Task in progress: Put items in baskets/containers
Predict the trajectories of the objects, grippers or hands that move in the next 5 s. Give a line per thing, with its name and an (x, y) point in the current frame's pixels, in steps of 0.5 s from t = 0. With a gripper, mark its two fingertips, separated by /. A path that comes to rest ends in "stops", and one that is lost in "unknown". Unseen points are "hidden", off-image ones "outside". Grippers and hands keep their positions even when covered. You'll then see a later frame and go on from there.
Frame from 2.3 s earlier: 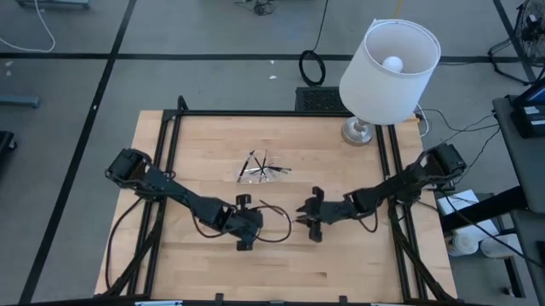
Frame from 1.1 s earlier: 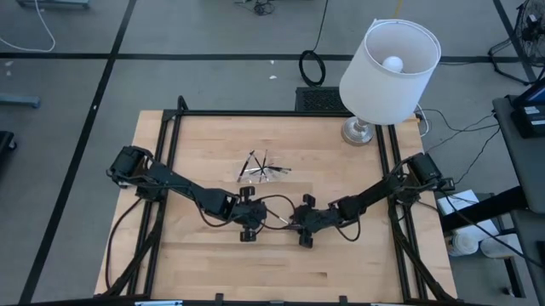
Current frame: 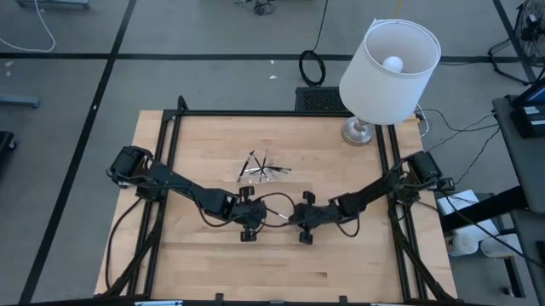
makeup brush: (277, 213) (277, 211) (276, 201) (271, 187) (266, 172) (266, 167) (268, 166) (272, 167) stops
robot's left gripper: (262, 212)/(262, 217) (261, 216)/(261, 220) (255, 227)/(255, 232) (238, 237)/(239, 242) (233, 245)/(233, 251) stops
robot's right gripper: (291, 219)/(291, 217) (293, 215)/(293, 215) (293, 209)/(293, 209) (297, 193)/(297, 193) (295, 164)/(295, 164) (285, 150)/(285, 150) (281, 149)/(281, 149) (280, 148)/(280, 148) (279, 146)/(279, 146) (277, 145)/(277, 145) (275, 150)/(275, 150)

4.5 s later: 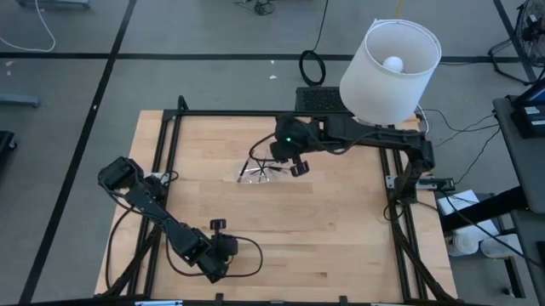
robot's left gripper: (234, 245)/(234, 250) (234, 245)/(234, 250) (238, 238)/(238, 243) (241, 236)/(242, 241) (262, 219)/(262, 224) (238, 156)/(238, 156) (206, 153)/(206, 153) (202, 165)/(202, 165) (212, 185)/(212, 185) (219, 176)/(219, 176) (215, 176)/(215, 176)
robot's right gripper: (277, 146)/(277, 146) (275, 150)/(275, 150) (281, 170)/(281, 170) (329, 165)/(329, 165) (344, 176)/(344, 176) (342, 176)/(342, 176) (340, 173)/(340, 173) (340, 174)/(340, 174) (335, 175)/(335, 175) (330, 163)/(330, 163) (338, 165)/(338, 165)

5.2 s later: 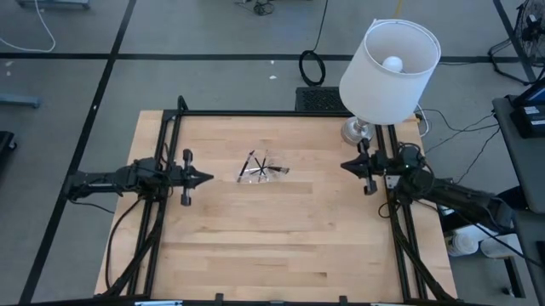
robot's right gripper: (341, 167)/(341, 167) (347, 168)/(347, 168) (347, 170)/(347, 170) (347, 179)/(347, 179) stops

